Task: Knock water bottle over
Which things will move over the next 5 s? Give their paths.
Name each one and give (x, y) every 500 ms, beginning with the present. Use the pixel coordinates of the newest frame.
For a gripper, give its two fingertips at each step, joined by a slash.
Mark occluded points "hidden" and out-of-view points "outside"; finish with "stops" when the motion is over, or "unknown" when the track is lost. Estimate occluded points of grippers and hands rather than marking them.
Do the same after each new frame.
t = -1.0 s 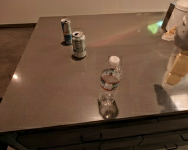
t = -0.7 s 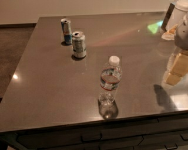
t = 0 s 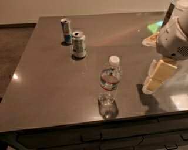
clear plastic water bottle: (110, 82) (110, 82) (110, 82) (110, 82) (109, 80) (111, 76) (116, 67) (122, 58) (128, 56) (130, 59) (130, 62)
robot gripper: (145, 92)/(142, 43) (130, 97)/(128, 49) (118, 101)/(116, 53) (112, 98)/(111, 57) (104, 88)/(107, 65) (105, 82)/(108, 65) (110, 71)/(113, 56) (118, 63)/(118, 49) (124, 61)/(123, 47) (126, 64)/(125, 51) (127, 67)/(126, 56)

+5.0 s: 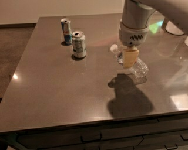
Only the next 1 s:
clear plastic water bottle: (130, 62) (131, 65) (131, 69)
robot gripper: (127, 67)/(126, 56) (127, 72)/(126, 60) (126, 77)/(125, 64)

